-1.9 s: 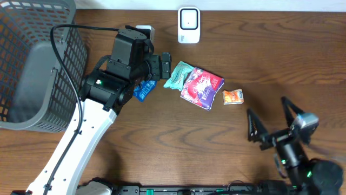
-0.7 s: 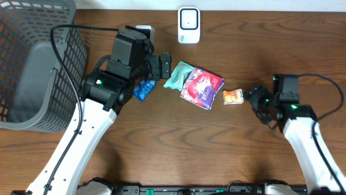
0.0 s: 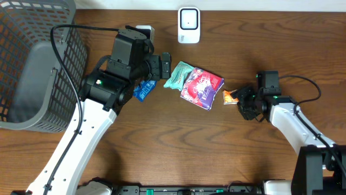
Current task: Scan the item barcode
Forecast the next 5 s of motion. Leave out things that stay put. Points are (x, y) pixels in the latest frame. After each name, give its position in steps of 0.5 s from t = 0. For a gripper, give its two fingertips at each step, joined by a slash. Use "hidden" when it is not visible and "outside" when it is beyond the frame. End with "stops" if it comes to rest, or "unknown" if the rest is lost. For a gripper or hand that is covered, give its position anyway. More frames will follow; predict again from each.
small orange packet: (233, 97) (232, 97) (231, 95) (231, 79) (233, 58) (235, 38) hidden hidden hidden hidden hidden
right gripper: (231, 96)/(234, 93) (232, 97)/(234, 93) (232, 95)/(234, 91) (232, 82)/(232, 79) (234, 63)/(234, 59) (236, 43)/(236, 39) (212, 14)/(214, 10) (177, 14)/(179, 10) (209, 12)/(212, 8) (298, 15)/(301, 10) outside

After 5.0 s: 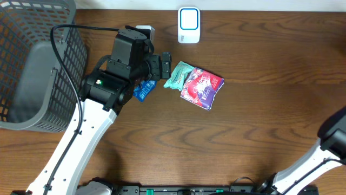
right gripper: outside outside outside (287, 62)/(289, 56) outside outside outside outside outside outside (297, 40)/(301, 34)

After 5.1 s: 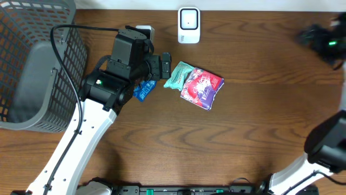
red and purple package: (202, 88) (202, 88) (202, 88) (195, 96) (194, 98) (192, 100) (191, 101) (191, 102) (192, 103) (198, 101) (205, 99)
right gripper: (297, 40)/(301, 34) (218, 68)/(223, 64) (213, 76)/(216, 72) (205, 93)/(210, 87) (204, 92)/(208, 87) (202, 92)/(206, 88) (201, 94)/(203, 88) (200, 97)/(201, 88) (202, 99)/(202, 87) (218, 94)/(219, 83) (233, 89)/(235, 79)

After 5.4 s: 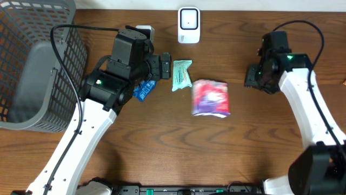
red and purple package: (210, 98) (206, 100) (206, 100) (214, 98) (205, 99) (200, 100) (200, 100) (202, 101) (210, 102) (222, 103) (227, 103)
right gripper: (246, 85)/(248, 76) (223, 90)/(224, 81) (211, 95)/(211, 85) (215, 99)/(215, 89) (227, 101)/(227, 90) (225, 99)/(225, 89) (212, 96)/(212, 86) (212, 101)/(213, 91) (218, 100)/(219, 91) (228, 95)/(230, 88) (226, 96)/(230, 89)

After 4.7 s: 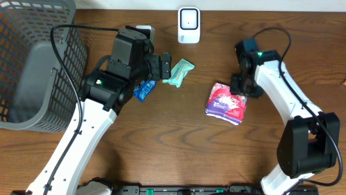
red and purple package: (227, 103) (227, 103) (227, 103) (227, 104) (227, 104) (228, 103) (225, 98) (208, 85) stops
right gripper: (232, 93)/(234, 87) (222, 99)/(227, 90) (211, 104)/(219, 93) (204, 106)/(214, 93) (208, 93)/(214, 87) (204, 106)/(215, 93) (206, 105)/(217, 91) (216, 80)/(220, 75) (214, 85)/(218, 80) (198, 95)/(206, 82) (191, 98)/(201, 81)

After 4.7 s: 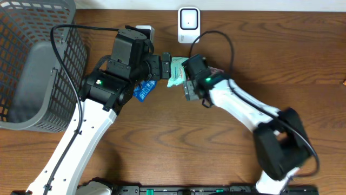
red and purple package: (206, 83) (208, 84) (209, 84) (209, 84) (212, 80) (214, 76) (213, 80) (213, 89) (214, 91) stops
right gripper: (189, 97)/(199, 81) (192, 98)/(202, 81) (192, 89)/(201, 75) (191, 95)/(201, 77) (197, 87)/(203, 75) (208, 76)/(210, 70) (218, 75)/(219, 73) (229, 83)/(230, 80) (240, 84)/(244, 79) (221, 87)/(224, 77) (218, 83)/(219, 73)

